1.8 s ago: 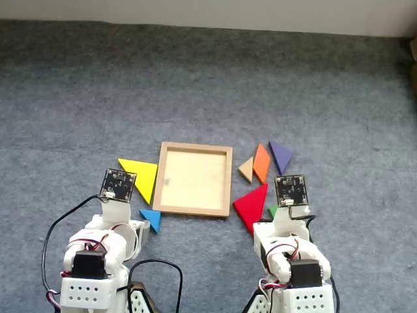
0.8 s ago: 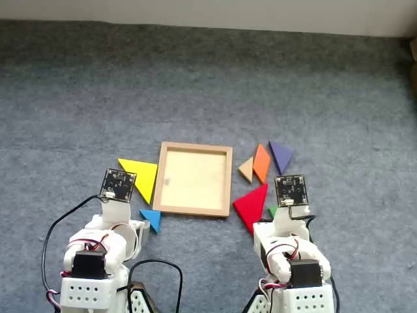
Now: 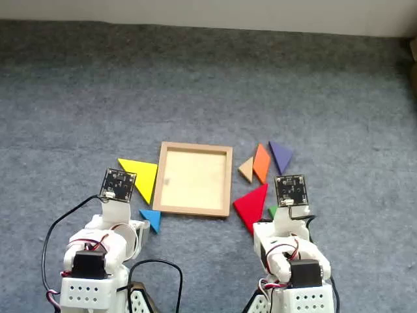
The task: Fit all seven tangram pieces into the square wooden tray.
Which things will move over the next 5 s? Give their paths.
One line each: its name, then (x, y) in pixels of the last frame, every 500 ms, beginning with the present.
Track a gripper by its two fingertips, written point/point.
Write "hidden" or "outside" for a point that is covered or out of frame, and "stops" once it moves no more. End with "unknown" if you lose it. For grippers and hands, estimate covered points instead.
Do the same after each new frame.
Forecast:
right gripper: (281, 227)/(275, 227) (283, 203)/(277, 204) (281, 193)/(273, 192) (269, 198)/(254, 195) (261, 203)/(238, 200) (261, 205)/(235, 202) (265, 206)/(239, 202) (265, 206)/(241, 203) (265, 206)/(242, 204) (266, 206)/(244, 205) (251, 194)/(230, 194)

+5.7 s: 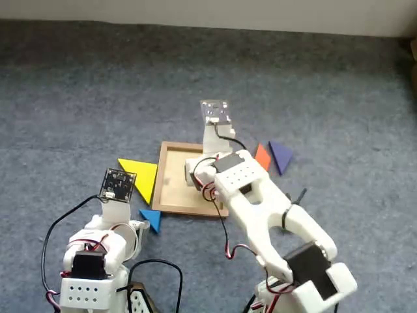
left gripper: (120, 226)/(126, 227) (120, 226)/(126, 227) (120, 226)/(126, 227) (120, 226)/(126, 227) (120, 226)/(126, 227) (120, 226)/(126, 227) (120, 226)/(126, 227) (120, 226)/(126, 227) (120, 226)/(126, 227) (124, 226)/(130, 227) (143, 230)/(149, 233)
right gripper: (231, 178)/(210, 179) (231, 178)/(210, 178) (231, 179)/(210, 177) (231, 174)/(207, 172) (230, 176)/(205, 176) (241, 172)/(216, 172) (258, 165)/(234, 163) (268, 184)/(257, 184) (274, 200)/(268, 200) (276, 204)/(269, 204) (276, 205)/(269, 205)

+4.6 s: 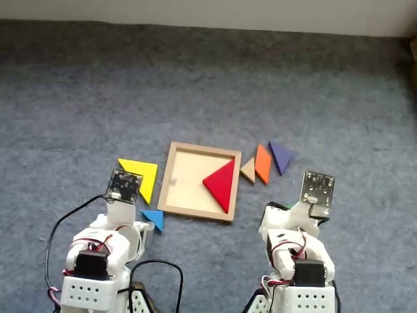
left gripper: (124, 226)/(131, 227) (141, 229)/(147, 233) (130, 224)/(136, 226) (114, 210)/(122, 212) (112, 194)/(128, 197) (114, 179)/(154, 178) (117, 174)/(161, 171) (119, 172)/(163, 168) (121, 170)/(163, 170) (122, 169)/(162, 173) (124, 168)/(161, 177)

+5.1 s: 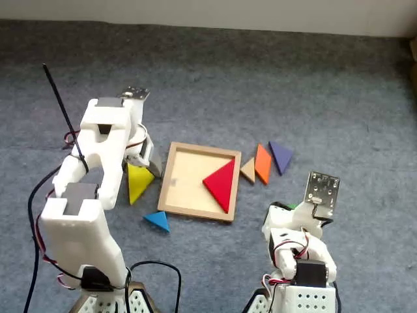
large yellow triangle: (137, 177) (137, 175) (137, 172) (138, 171) (141, 170) (139, 172) (136, 173) (134, 182) (132, 189) stops
left gripper: (124, 168)/(160, 177) (126, 169)/(162, 179) (128, 163)/(155, 173) (132, 163)/(158, 174) (147, 166)/(169, 180) (137, 167)/(166, 181) (128, 168)/(162, 183) (124, 170)/(154, 185) (122, 176)/(154, 197) (116, 180)/(154, 205) (111, 183)/(147, 207)

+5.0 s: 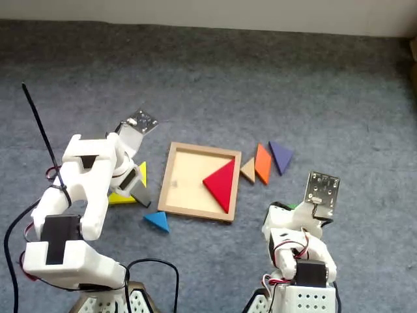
large yellow triangle: (132, 189) (134, 170) (135, 151) (136, 150) (136, 148) (136, 148) (135, 148) (130, 146) (129, 145) (145, 136) (163, 130)
left gripper: (111, 183)/(147, 207) (113, 179)/(150, 198) (116, 174)/(152, 189) (120, 151)/(166, 153) (121, 151)/(162, 155) (123, 148)/(163, 152) (125, 146)/(162, 149) (125, 145)/(155, 150) (129, 142)/(140, 145) (145, 135)/(155, 140) (161, 131)/(170, 137)

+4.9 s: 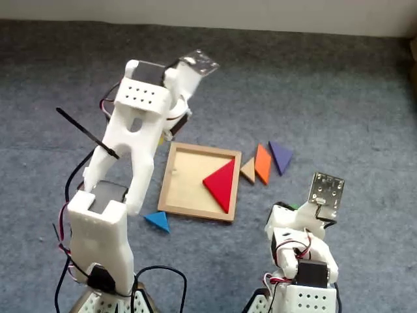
large yellow triangle: (158, 129) (179, 132) (197, 145) hidden (199, 164) (199, 164) (198, 163) (195, 164) (203, 162) stops
left gripper: (158, 130)/(166, 136) (177, 134)/(184, 142) (190, 145)/(195, 153) (184, 157)/(190, 166) (186, 165)/(190, 175) (184, 164)/(190, 183) (176, 164)/(185, 188) (167, 166)/(177, 190) (163, 167)/(173, 181) (167, 166)/(178, 180) (139, 186)/(162, 209)

